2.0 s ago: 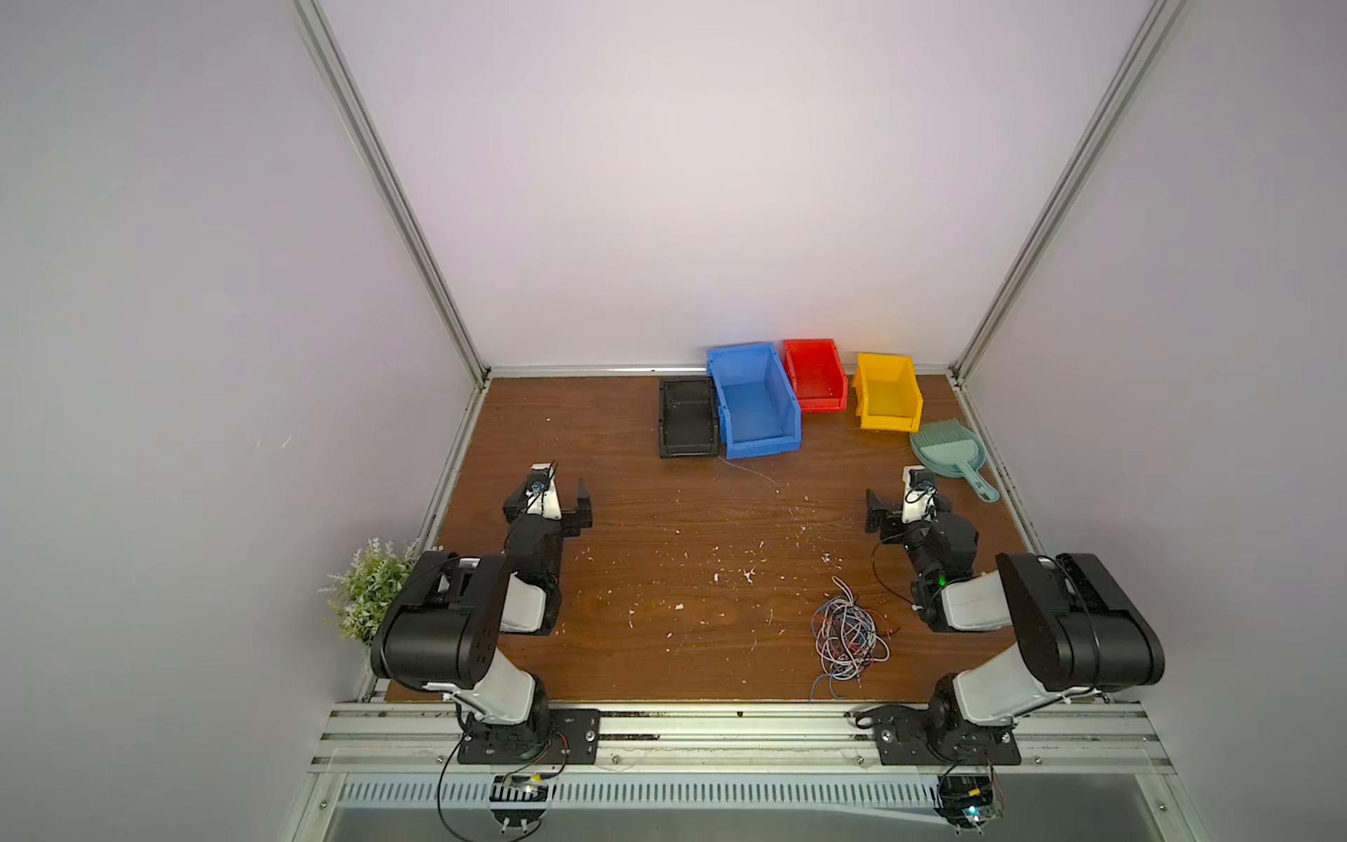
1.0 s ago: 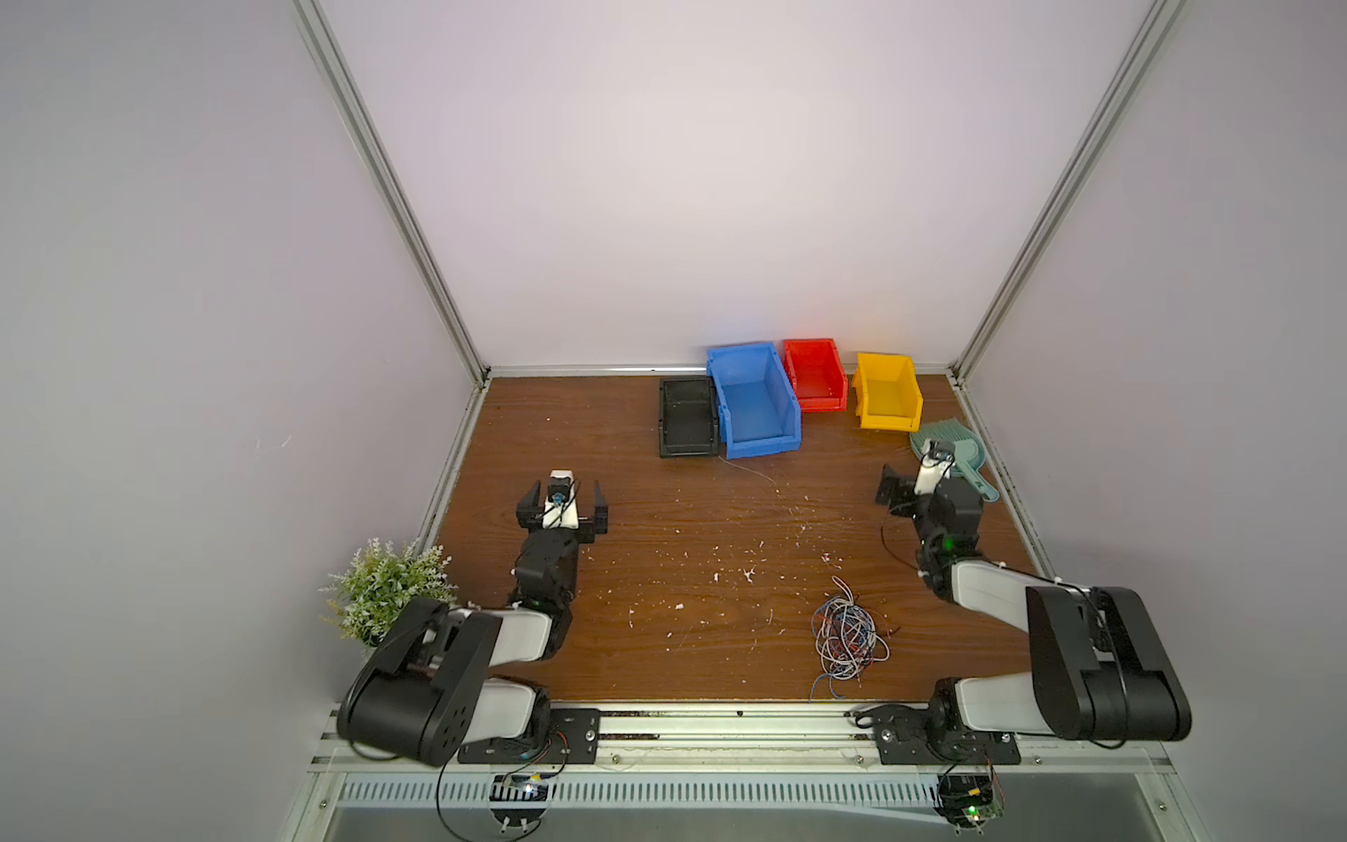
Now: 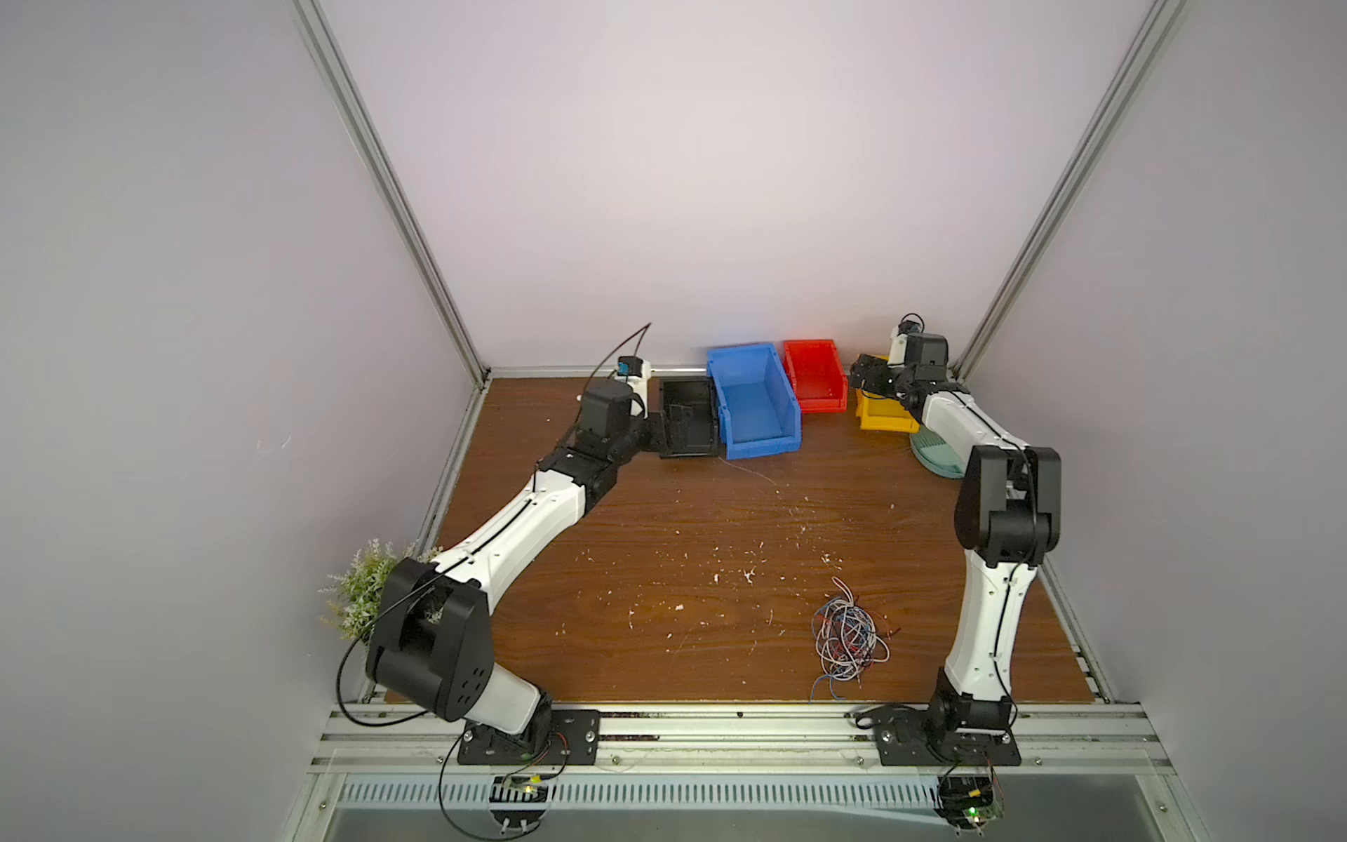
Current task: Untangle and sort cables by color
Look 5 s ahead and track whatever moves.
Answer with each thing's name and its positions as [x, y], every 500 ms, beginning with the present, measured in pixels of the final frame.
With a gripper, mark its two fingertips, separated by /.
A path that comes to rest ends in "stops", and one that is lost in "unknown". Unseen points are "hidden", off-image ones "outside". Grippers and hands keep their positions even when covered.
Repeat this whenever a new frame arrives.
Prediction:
black bin: [688, 417] [688, 417] [688, 417] [687, 417] [672, 415] [650, 414] [634, 416] [627, 419] [627, 419] [623, 423] [613, 441]
blue bin: [754, 400] [754, 400] [754, 400] [752, 400] [740, 405] [724, 414] [709, 422] [699, 425] [698, 425] [694, 427] [681, 439]
red bin: [815, 375] [812, 375] [812, 375] [812, 375] [810, 376] [803, 391] [796, 428] [794, 455] stops
yellow bin: [888, 394] [873, 392] [877, 392] [878, 392] [871, 394] [864, 413] [862, 452] [861, 482] stops
robot's left gripper: [645, 411]/[691, 411] [700, 420]/[745, 416] [699, 419]/[739, 413] [696, 420]/[729, 416] [688, 419]/[712, 416] [663, 436]/[680, 434] [632, 452]/[666, 446] [648, 421]/[693, 418] [645, 411]/[688, 413] [655, 410]/[680, 410] [636, 432]/[661, 430]
robot's right gripper: [853, 365]/[891, 375] [822, 366]/[853, 370] [826, 373]/[847, 373] [828, 382]/[856, 382] [836, 380]/[847, 381] [818, 394]/[828, 394] [811, 441]/[821, 440] [808, 463]/[836, 462] [810, 437]/[846, 438] [806, 439]/[835, 440] [800, 438]/[816, 436]

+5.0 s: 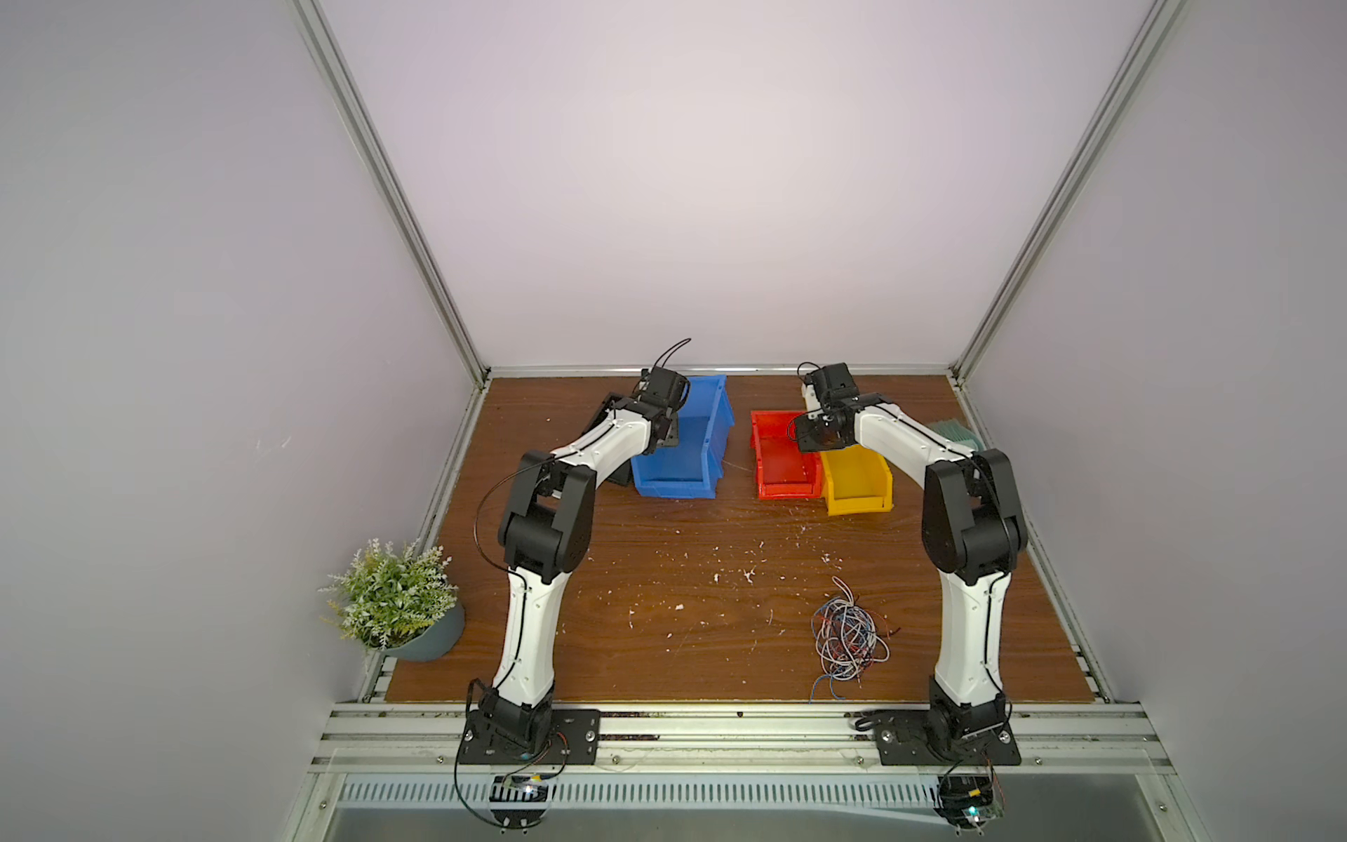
black bin: [615, 440] [590, 463] [580, 475] [581, 476] [582, 476] [589, 478] [598, 481] [601, 482] stops
blue bin: [682, 438] [673, 458] [667, 472] [665, 476] [665, 476] [669, 475] [674, 474] stops
red bin: [787, 455] [773, 459] [766, 461] stops
yellow bin: [855, 474] [843, 481] [835, 475] [830, 464] [824, 460] stops
robot's left gripper: [637, 431]/[663, 429] [613, 459]/[639, 453] [615, 451]/[657, 442] [576, 451]/[623, 433] [589, 477]/[633, 458] [611, 486]/[651, 465] [627, 493]/[659, 470] [630, 474]/[657, 453] [630, 458]/[650, 438] [631, 450]/[649, 432] [631, 442]/[661, 418]
robot's right gripper: [800, 438]/[817, 436] [787, 449]/[802, 447] [779, 434]/[809, 433] [769, 426]/[798, 425] [757, 435]/[784, 434] [765, 410]/[795, 409] [784, 444]/[815, 443] [810, 455]/[842, 458] [828, 546]/[860, 554] [829, 591]/[846, 594] [825, 573]/[825, 573]

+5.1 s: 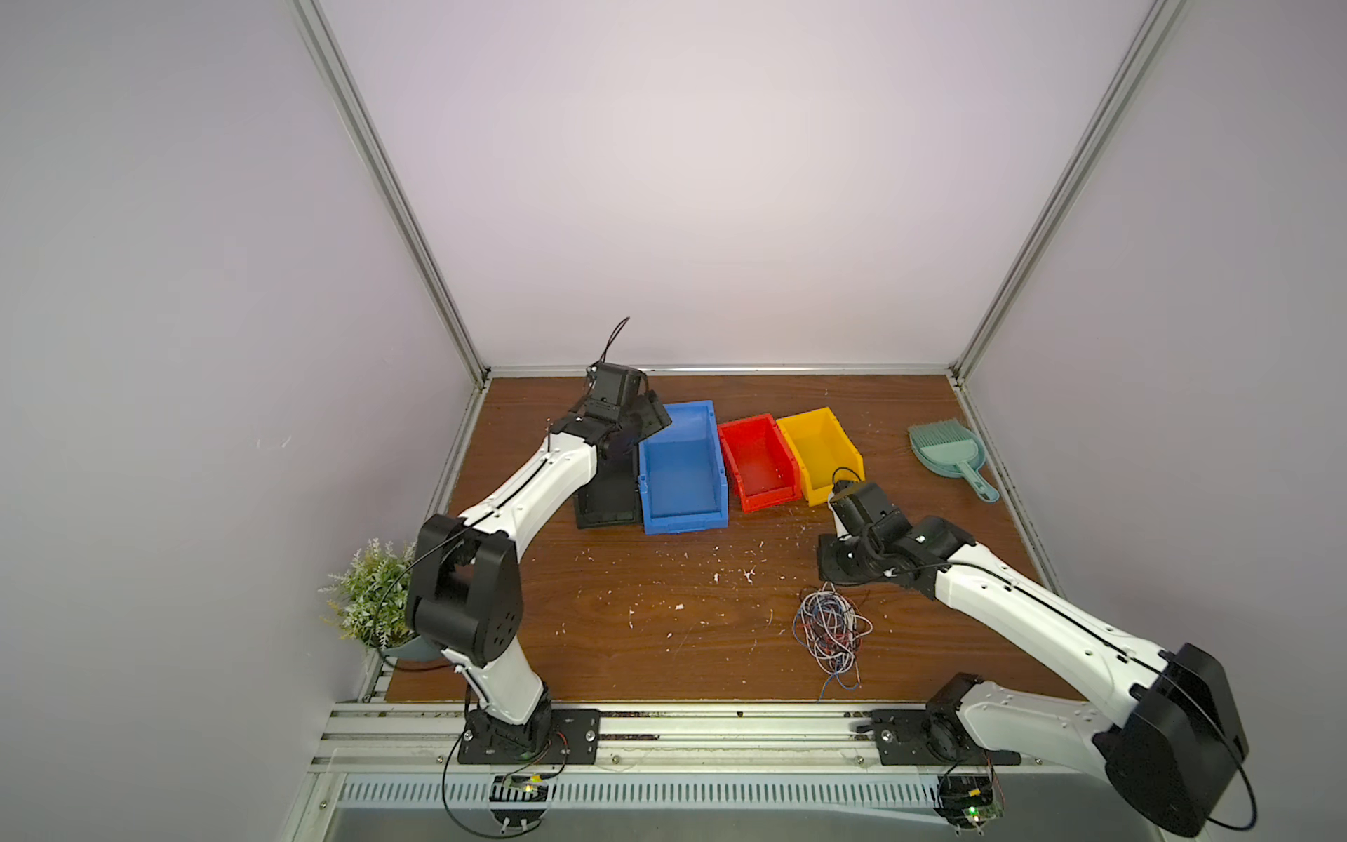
tangle of multicolored cables: [831, 629] [802, 604] [807, 601] [812, 598] [814, 571] [798, 573] [773, 557] [780, 550] [791, 546] [773, 551] [747, 560]
white cable: [831, 617] [806, 585] [807, 570] [808, 556] [809, 540] [796, 542] [781, 530] [783, 526] [798, 512] [828, 482] [895, 456]
white cable: [831, 631] [802, 604] [807, 602] [812, 600] [814, 572] [798, 573] [775, 557] [780, 550] [793, 546] [775, 551] [749, 560]
robot's left gripper: [628, 430]/[662, 409] [683, 483]/[719, 491] [733, 512]/[762, 540] [765, 537]/[790, 572] [752, 523]/[780, 573] [743, 526]/[777, 558] [750, 529]/[781, 568] [744, 524]/[776, 560] [760, 551]/[760, 551] [746, 553]/[746, 553] [724, 560]/[724, 560]
robot's right gripper: [825, 559]/[826, 559] [814, 512]/[814, 512] [811, 478]/[811, 478] [798, 475]/[798, 475] [798, 469]/[798, 469] [781, 478]/[781, 478] [786, 473]/[786, 473] [778, 475]/[778, 475] [798, 458]/[798, 458] [873, 407]/[873, 407] [1014, 348]/[1014, 348]

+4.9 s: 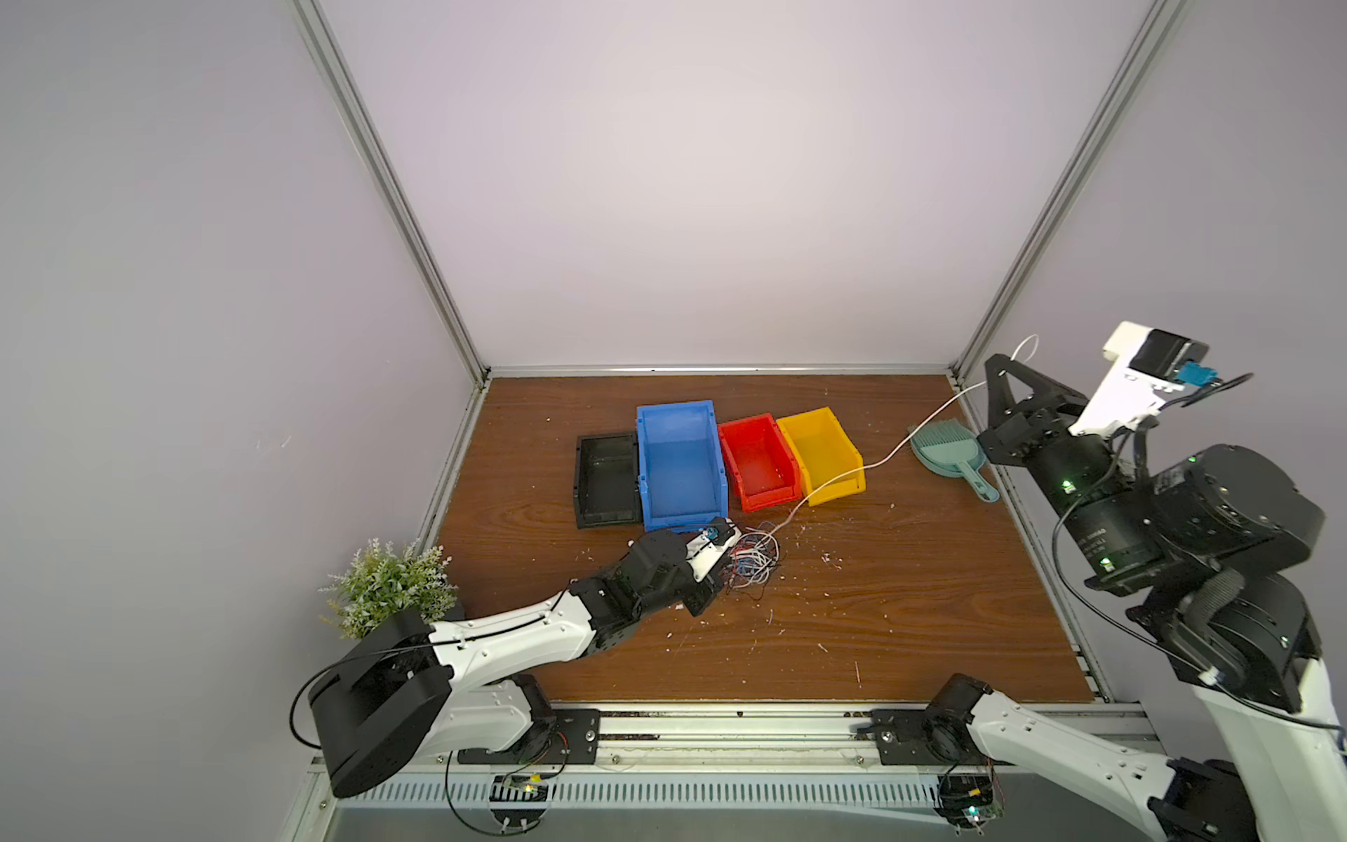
tangle of multicolored cables: [749, 558] [735, 570] stops
white cable: [884, 457] [940, 452] [857, 420] [781, 412] [715, 411] [642, 402] [602, 409] [602, 410] [705, 375] [838, 385] [836, 406]
robot's left gripper: [728, 558]/[728, 558] [709, 557]/[726, 575] [653, 446]/[703, 462] [549, 474]/[595, 452] [520, 500]/[564, 469] [516, 516]/[557, 482] [513, 522]/[552, 487] [512, 522]/[552, 487] [543, 515]/[585, 485] [585, 509]/[634, 496] [586, 508]/[634, 496]
robot's right gripper: [986, 355]/[986, 355] [1032, 340]/[1032, 340] [873, 360]/[873, 360] [797, 353]/[797, 353] [734, 325]/[734, 325] [647, 303]/[647, 303] [596, 342]/[596, 342] [596, 338]/[597, 338] [730, 252]/[730, 252] [860, 316]/[860, 316] [853, 358]/[853, 358]

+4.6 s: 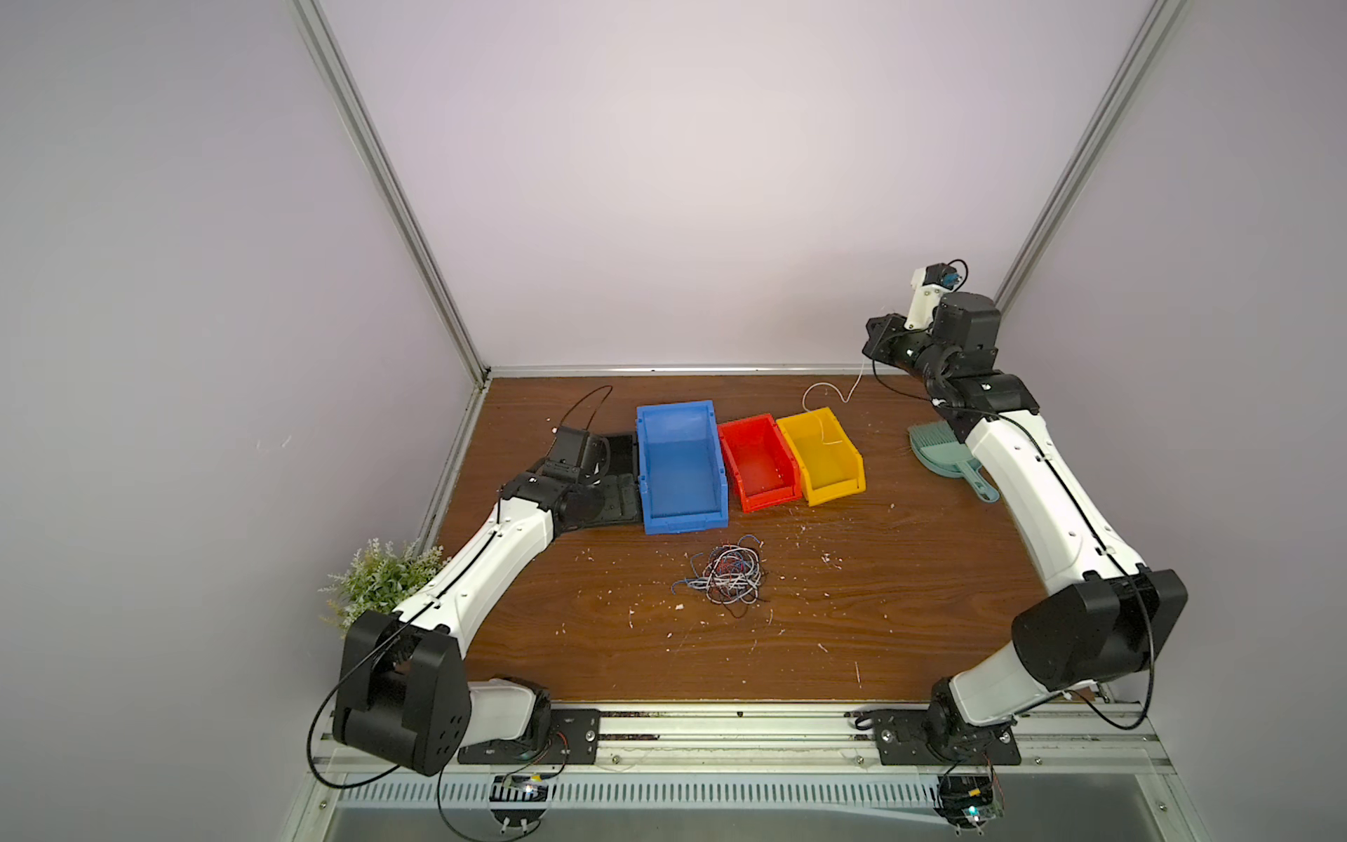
tangle of multicolored cables: [728, 575] [728, 575] [728, 575] [728, 575] [728, 575] [728, 575] [733, 570] [751, 553] [770, 536] [781, 531] [773, 558]
white cable: [840, 389] [834, 413] [829, 436] [825, 453] stops
white cable: [730, 575] [730, 575] [730, 575] [730, 575] [730, 575] [730, 575] [735, 569] [752, 548] [769, 527] [779, 520] [771, 551]
robot's left gripper: [585, 509]/[634, 496] [587, 508]/[635, 497] [612, 502]/[661, 498] [631, 504]/[680, 506] [654, 523]/[703, 531] [672, 570]/[712, 577] [692, 571]/[727, 579] [701, 580]/[737, 589] [689, 573]/[715, 576] [690, 569]/[710, 572] [710, 529]/[742, 545]
robot's right gripper: [869, 322]/[869, 322] [849, 378]/[849, 379] [824, 416]/[824, 416] [808, 424]/[819, 427] [820, 426]/[838, 429] [772, 540]/[787, 538] [751, 555]/[762, 551] [753, 549]/[753, 549] [771, 529]/[771, 529] [798, 468]/[798, 468] [787, 521]/[787, 521]

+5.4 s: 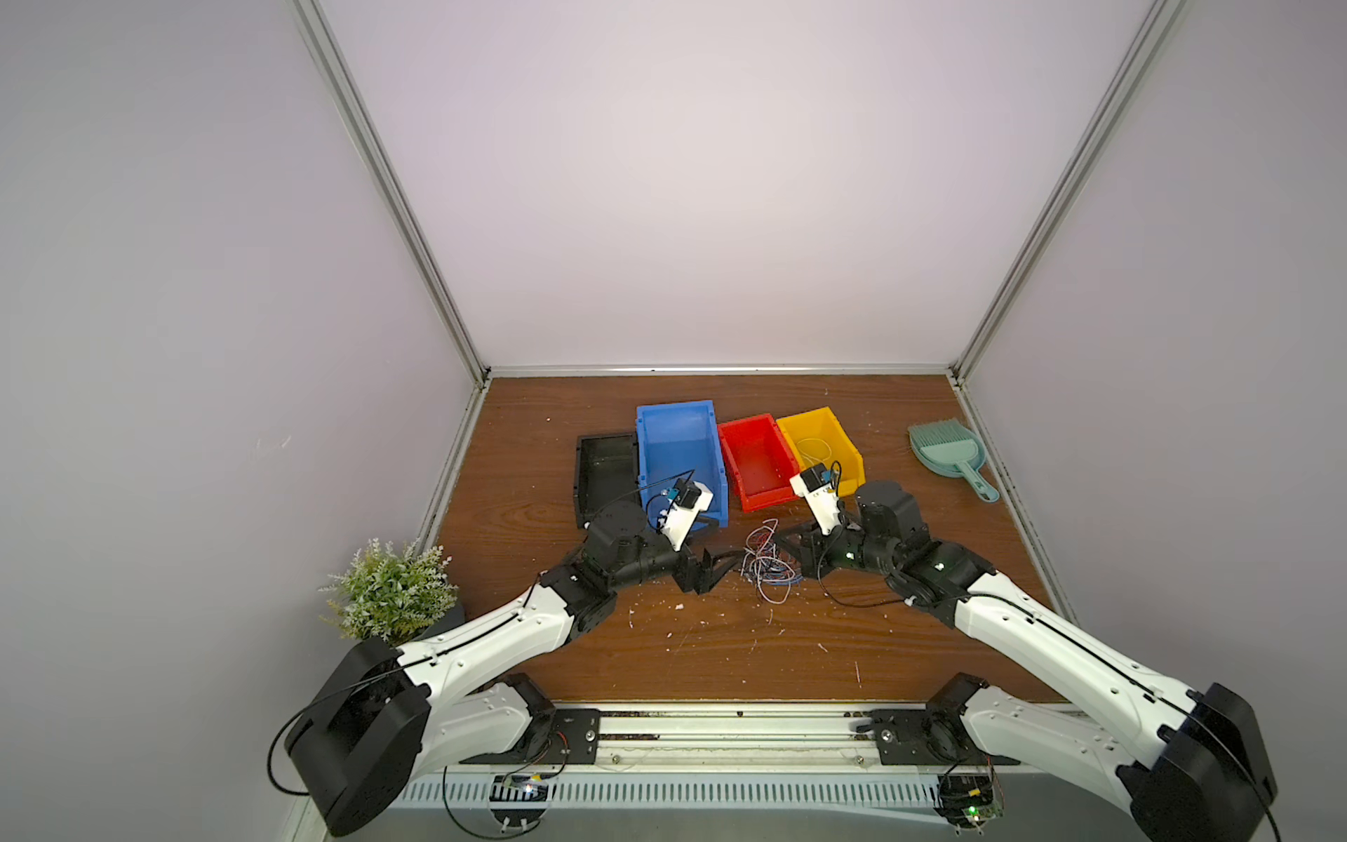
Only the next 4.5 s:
tangle of multicolored cables: [770, 564] [758, 577] [751, 573] [730, 556] [723, 544] [722, 541] [730, 530] [758, 546] [782, 566] [781, 573]
white cable: [768, 560] [756, 573] [751, 568] [735, 549] [729, 534] [728, 528] [730, 520] [740, 497] [738, 467] [730, 436]
robot's left gripper: [720, 527]/[743, 554] [741, 518]/[756, 555] [754, 534]/[754, 534] [747, 519]/[747, 519] [736, 498]/[736, 498] [735, 490]/[735, 490] [733, 486]/[733, 486] [698, 425]/[698, 425] [680, 358]/[680, 358] [678, 296]/[678, 296]
robot's right gripper: [775, 537]/[775, 537] [764, 548]/[764, 548] [759, 548]/[769, 539] [759, 555]/[780, 544] [754, 549]/[772, 534] [746, 537]/[764, 510] [750, 522]/[750, 522] [787, 545]/[787, 545] [811, 575]/[812, 575] [811, 579]/[811, 579]

